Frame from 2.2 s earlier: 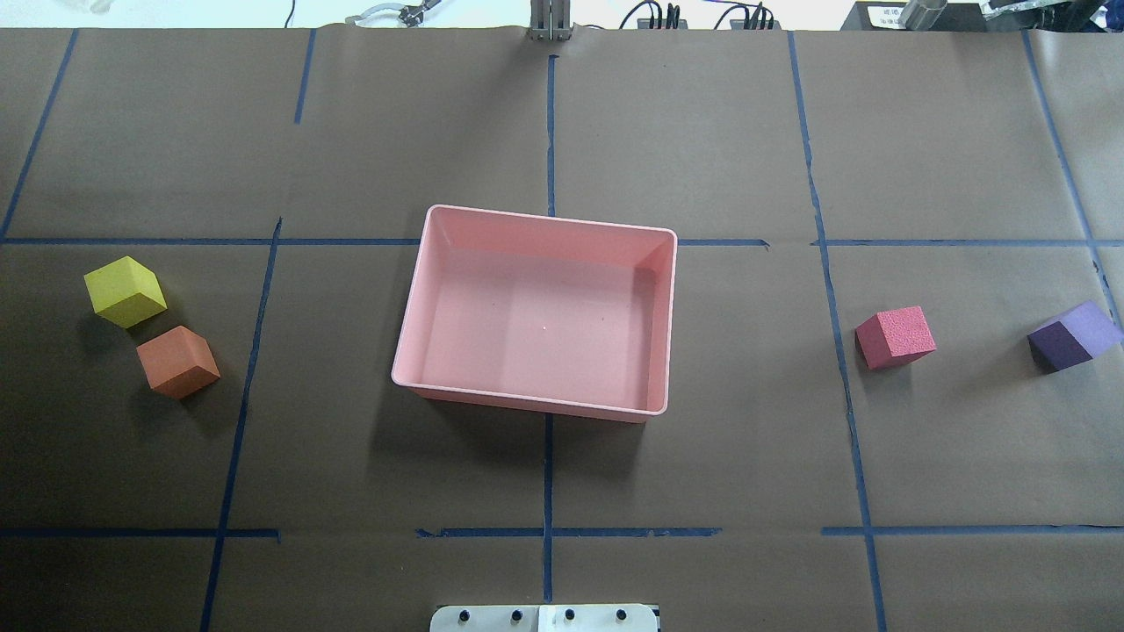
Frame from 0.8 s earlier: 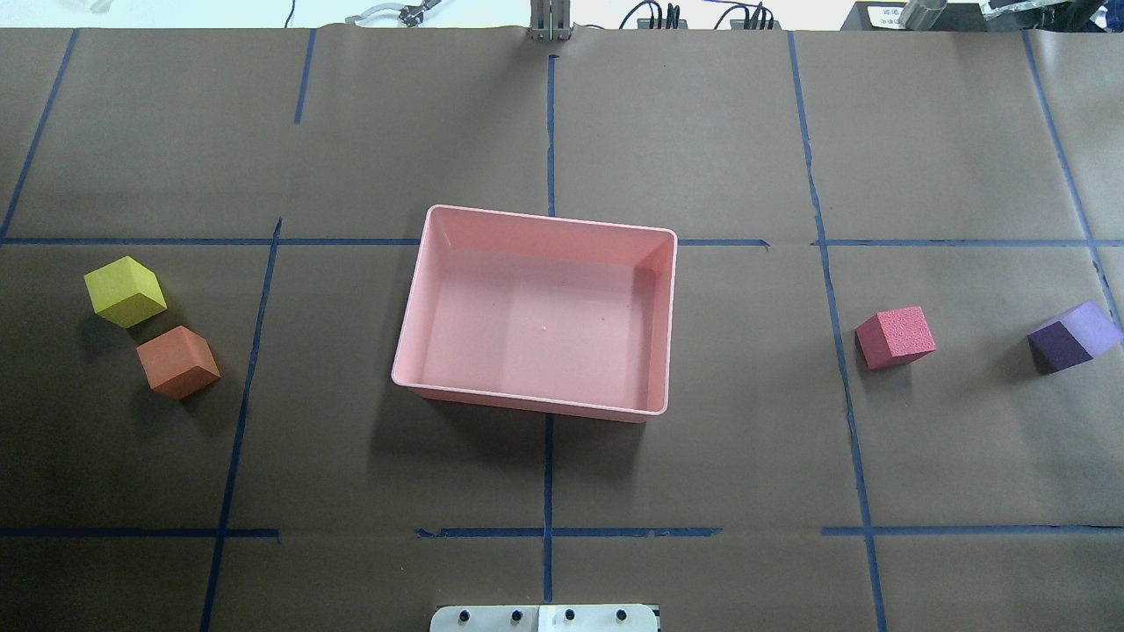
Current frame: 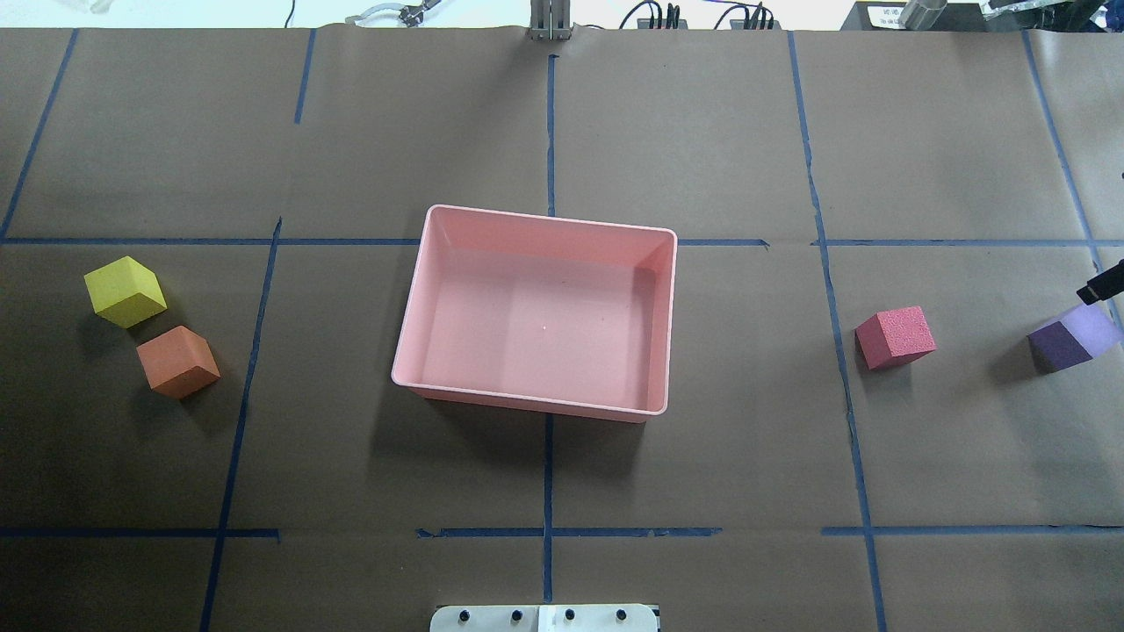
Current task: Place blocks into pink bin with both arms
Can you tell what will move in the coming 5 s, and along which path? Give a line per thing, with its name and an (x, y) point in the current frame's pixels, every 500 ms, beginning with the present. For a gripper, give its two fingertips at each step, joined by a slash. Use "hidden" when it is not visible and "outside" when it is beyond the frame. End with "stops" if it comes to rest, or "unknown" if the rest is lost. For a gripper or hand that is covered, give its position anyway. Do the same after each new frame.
purple block: (1075, 335) (1075, 335) (1072, 332) (1068, 327) (997, 287) (828, 272) (650, 305) (582, 331) (569, 330) stops
robot's left gripper: outside outside outside outside outside outside outside outside outside outside/(31, 232) (41, 285)/(108, 263)
robot's right gripper: (1081, 308)/outside (1070, 329)/(1120, 301) (1056, 349)/(1101, 322) (1050, 335)/(1082, 316) (996, 286)/(1037, 272) (801, 269)/(849, 267) (612, 300)/(661, 308) (564, 320)/(631, 332) (591, 281)/(665, 288) (688, 212)/(762, 210) (803, 163)/(874, 148)

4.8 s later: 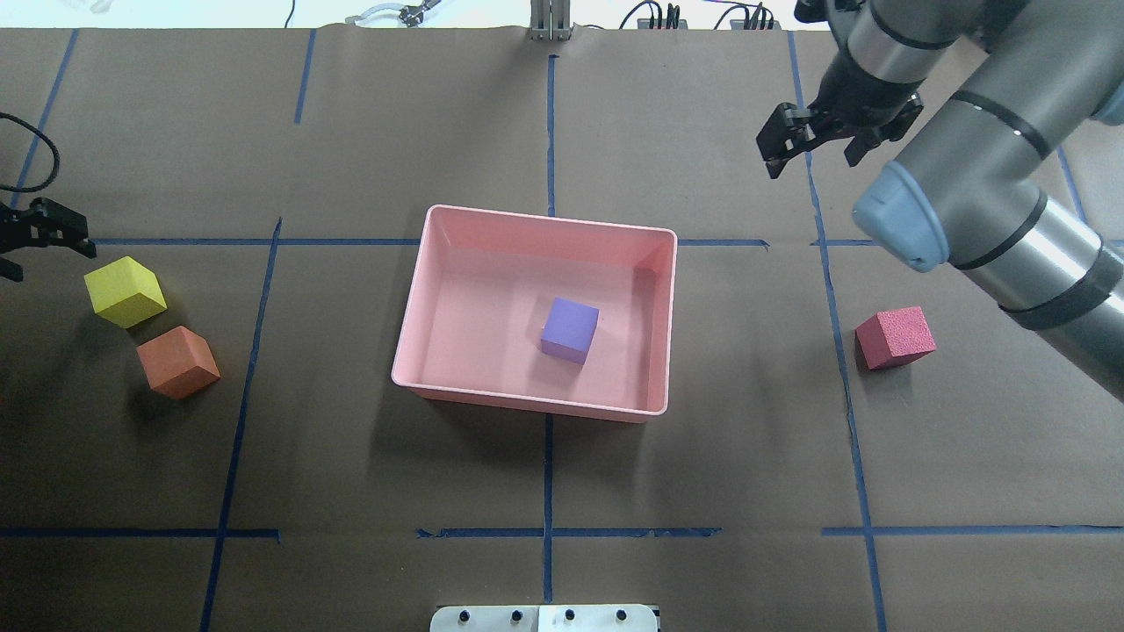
yellow block: (125, 291) (125, 291) (125, 291) (117, 303) (126, 298) (177, 257) (278, 174) (421, 228) (460, 290) stops
robot's left gripper: (18, 272)/(86, 252) (61, 300)/(128, 277) (79, 313)/(144, 292) (83, 316)/(147, 295) (105, 309)/(148, 296) (162, 256)/(198, 245) (260, 182)/(298, 172) (394, 225)/(437, 216) (423, 269)/(495, 258) stops
robot's right gripper: (770, 174)/(842, 162) (832, 155)/(902, 137) (836, 155)/(906, 137) (836, 155)/(906, 136) (839, 158)/(909, 140) (854, 169)/(922, 149) (928, 209)/(994, 182) (982, 258)/(1046, 229) (948, 276)/(1012, 255) (872, 302)/(936, 291) (869, 326)/(932, 314)

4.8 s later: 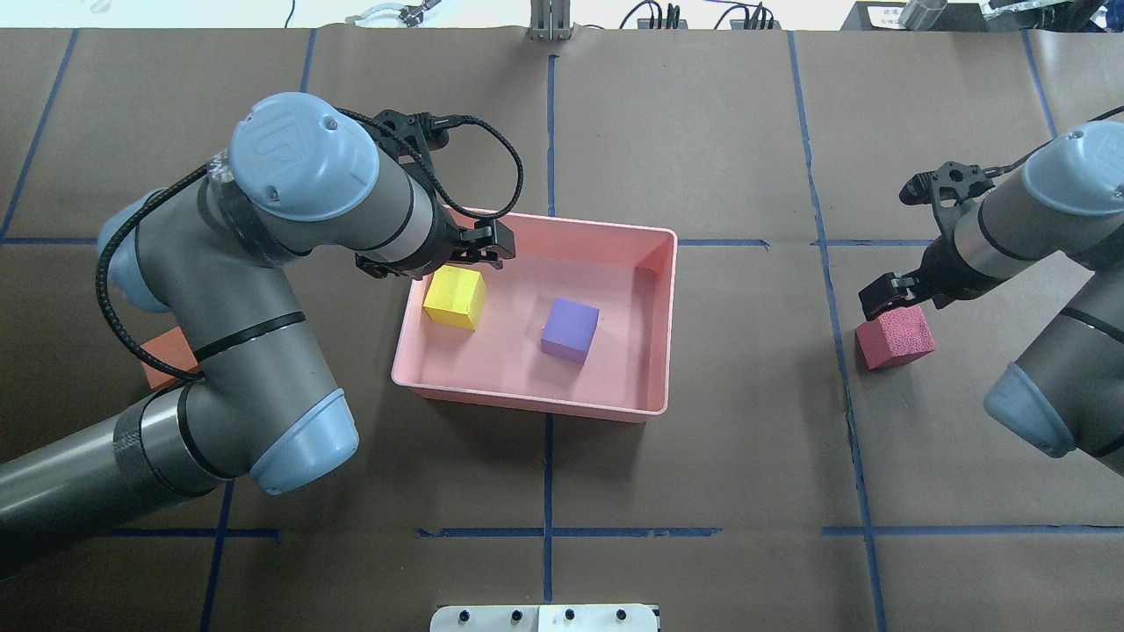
pinkish-red block: (896, 337) (896, 337) (892, 334) (822, 290) (745, 256) (639, 316) (621, 334) stops
robot's left gripper: (422, 270)/(495, 260) (418, 272)/(491, 261) (413, 272)/(485, 262) (363, 270)/(434, 275) (262, 256)/(328, 279) (164, 269)/(224, 297) (119, 300)/(184, 316) (111, 322)/(183, 308) (115, 343)/(186, 321) (128, 367)/(198, 348) (138, 382)/(204, 365)
robot's right gripper: (869, 318)/(933, 306) (865, 345)/(926, 331) (864, 342)/(905, 332) (810, 301)/(852, 295) (713, 260)/(761, 264) (617, 308)/(664, 320) (605, 344)/(679, 360) (636, 338)/(714, 346) (643, 336)/(721, 344) stops

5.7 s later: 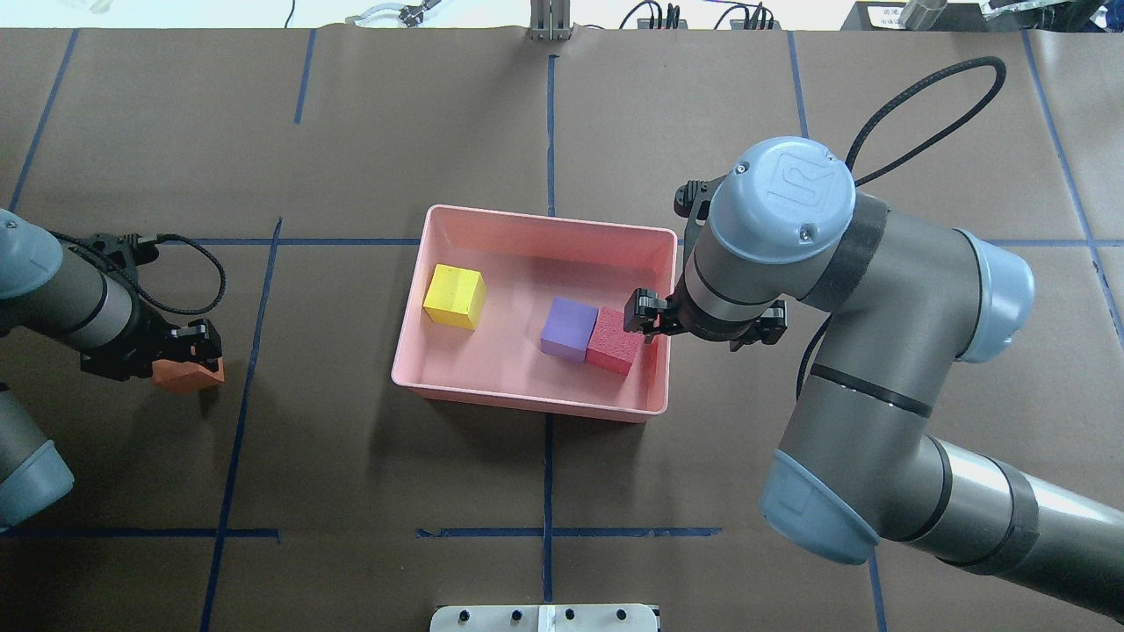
orange block: (186, 363) (288, 316) (389, 269) (448, 265) (486, 284) (511, 297) stops
robot's left gripper: (169, 375)/(212, 365) (253, 322)/(295, 312) (371, 269)/(417, 259) (473, 265)/(521, 258) (469, 276)/(530, 268) (402, 276)/(476, 275) (222, 201)/(296, 220) outside/(40, 165) outside outside outside
robot's right gripper: (652, 335)/(729, 342) (688, 305)/(767, 302) (785, 275)/(863, 262) (821, 264)/(897, 249) (823, 265)/(899, 249) (862, 263)/(938, 244) (1039, 260)/(1112, 232) outside outside outside outside

